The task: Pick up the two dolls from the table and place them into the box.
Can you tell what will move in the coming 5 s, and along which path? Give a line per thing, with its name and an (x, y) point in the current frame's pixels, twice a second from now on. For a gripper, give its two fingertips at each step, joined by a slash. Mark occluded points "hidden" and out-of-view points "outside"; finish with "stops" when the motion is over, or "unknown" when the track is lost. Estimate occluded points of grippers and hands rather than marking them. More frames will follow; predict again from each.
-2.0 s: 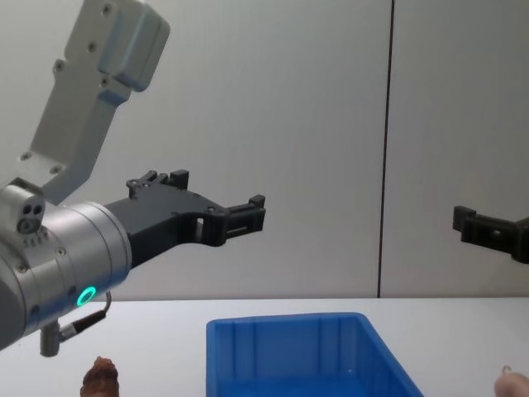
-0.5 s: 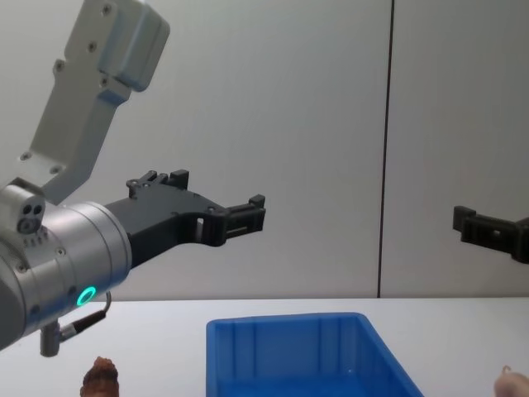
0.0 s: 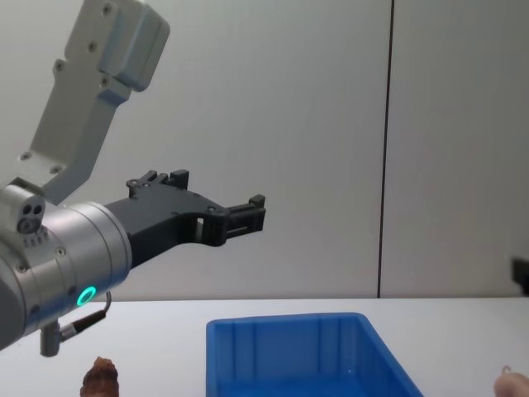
pink toy pig: (517, 390) (517, 390) (517, 390) (517, 390) (517, 390) (514, 374) (505, 334) (468, 268) (410, 281) (350, 359) hidden
right gripper: (516, 271)/(527, 277) outside outside outside outside outside (493, 336)/(517, 323) (459, 286)/(485, 276) (404, 276)/(437, 266) (352, 315)/(393, 302) (315, 359)/(378, 335)

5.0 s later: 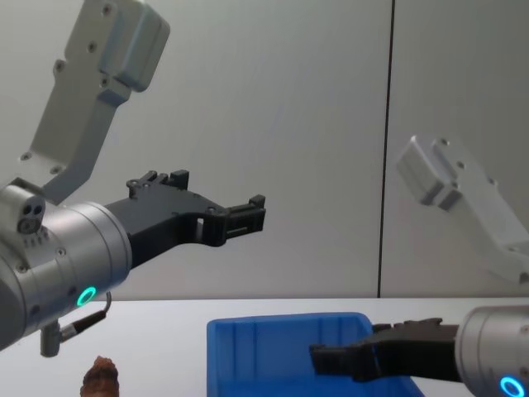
right gripper: (315, 359)/(378, 335) (341, 308)/(411, 291) (426, 274)/(494, 270) outside outside outside outside outside (444, 395)/(516, 387) (451, 395)/(520, 392) (453, 395)/(517, 395)

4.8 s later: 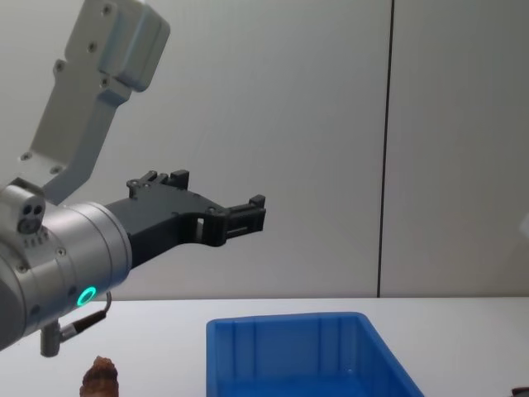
blue rounded toy: hidden hidden hidden hidden (479, 384) (478, 335) (432, 276) (381, 322) (350, 373) hidden hidden
right gripper: (453, 395)/(517, 395) outside outside outside (467, 395)/(494, 389) (464, 351)/(491, 341) (421, 288)/(447, 281) (368, 304)/(397, 297) (317, 353)/(363, 346) (305, 363)/(371, 357) (345, 300)/(415, 304)

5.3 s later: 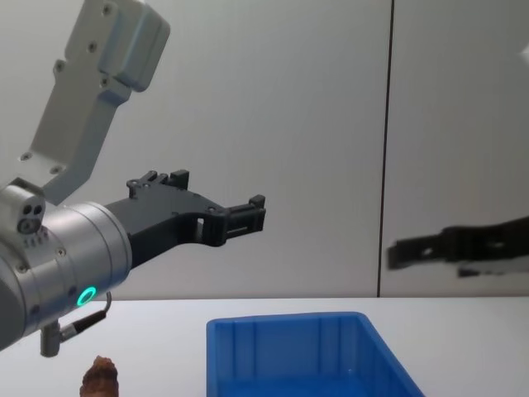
brown toy lion: (100, 390) (100, 390) (100, 390) (100, 390) (100, 390) (100, 388) (100, 384) (99, 380) (114, 329) (157, 287) (216, 257)
left gripper: (260, 212)/(182, 184) (237, 233)/(159, 206) (187, 291)/(106, 270) (134, 370)/(51, 360) outside outside outside (116, 395)/(93, 395) (132, 345)/(109, 344) (176, 301)/(153, 299) (236, 271)/(214, 268)
right gripper: (392, 256)/(461, 266) (485, 202)/(518, 213) outside outside outside outside outside outside outside outside outside

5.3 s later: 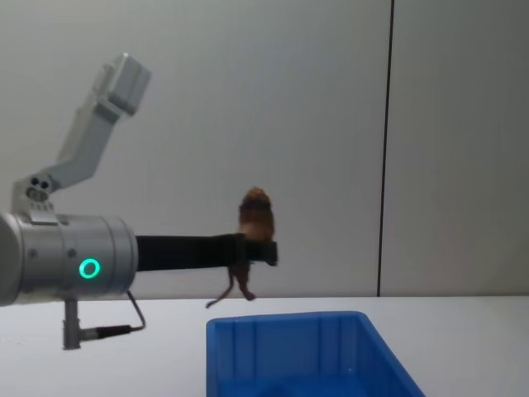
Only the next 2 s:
brown toy lion: (252, 240) (280, 294) (308, 348) (330, 391) (330, 391)
left gripper: (272, 253)/(250, 250) (298, 251)/(265, 253) (324, 248)/(281, 257) (340, 233)/(289, 246) (315, 168)/(266, 180)

